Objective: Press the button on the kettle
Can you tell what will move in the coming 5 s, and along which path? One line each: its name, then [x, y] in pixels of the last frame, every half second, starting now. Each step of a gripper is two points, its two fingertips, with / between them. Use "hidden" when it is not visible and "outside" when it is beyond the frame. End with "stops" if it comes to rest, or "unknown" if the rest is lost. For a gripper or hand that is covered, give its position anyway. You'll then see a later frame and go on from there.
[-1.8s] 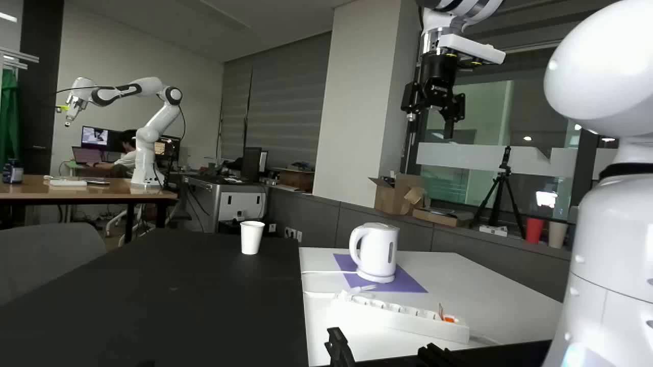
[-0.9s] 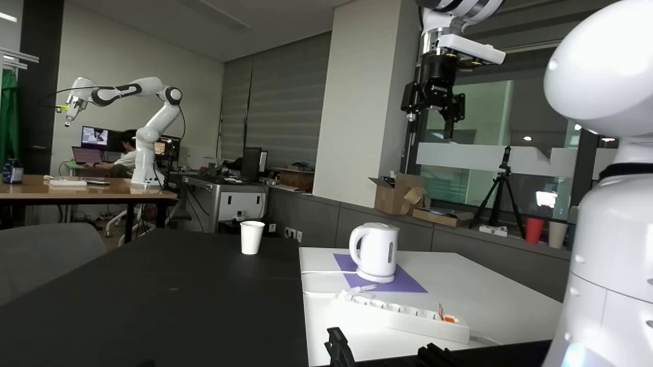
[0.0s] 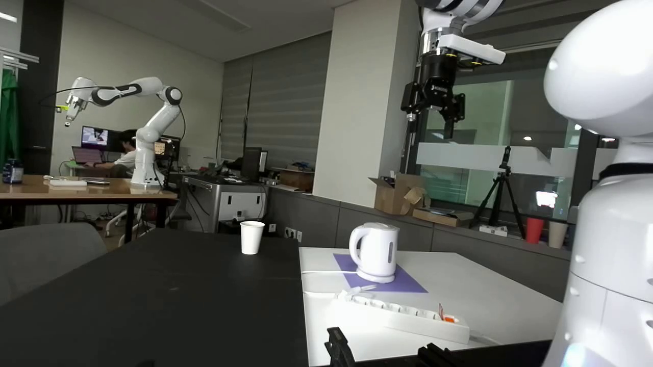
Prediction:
gripper: [446, 138]/[414, 133] [430, 144]/[401, 140] [401, 161]/[379, 161] [375, 169]/[367, 170] [364, 170]/[364, 170] stops

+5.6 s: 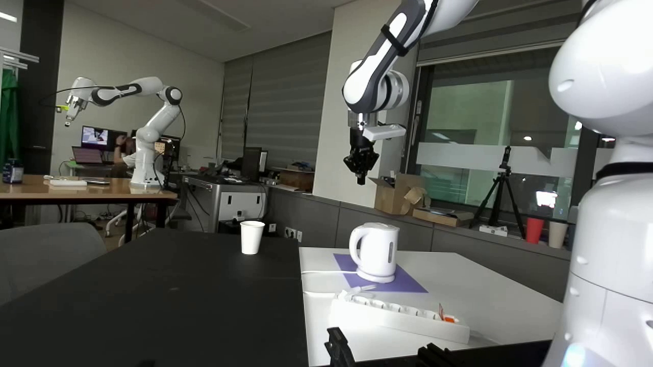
gripper: [361, 183]/[361, 183] [359, 188]/[358, 188] [356, 193]/[356, 193] [357, 201]/[357, 201] [357, 202]/[357, 202] [357, 202]/[357, 202] [357, 202]/[357, 202] [357, 205]/[356, 205] [356, 209]/[355, 209] [355, 212]/[355, 212] [355, 216]/[355, 216]

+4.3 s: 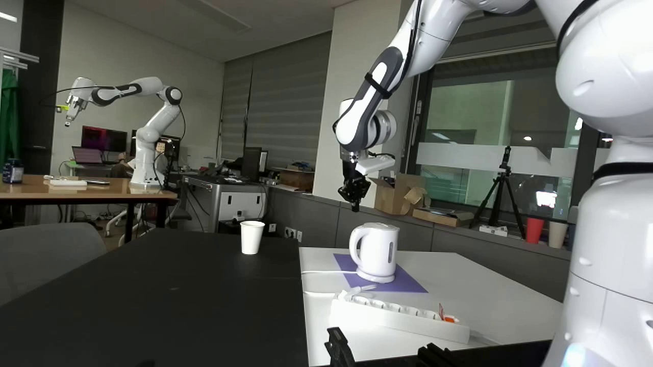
gripper: [355, 211]/[355, 211] [355, 215]/[355, 215] [355, 218]/[355, 218] [356, 219]/[355, 220] [356, 220]/[355, 220] [358, 222]/[358, 222] [358, 225]/[358, 225] [355, 225]/[355, 225] [355, 226]/[355, 226] stops

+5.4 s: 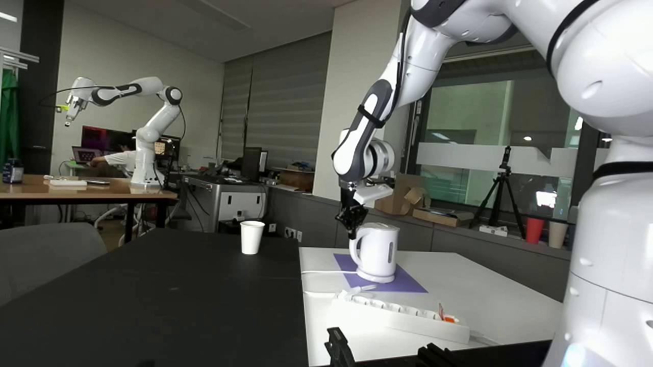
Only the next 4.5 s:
gripper: [352, 238]/[352, 238] [349, 230]/[349, 230] [353, 224]/[352, 224] [357, 225]/[357, 225] [357, 227]/[356, 227] [355, 228]/[355, 228] [352, 236]/[352, 236] [346, 226]/[346, 226] [348, 201]/[348, 201] [369, 191]/[362, 194]

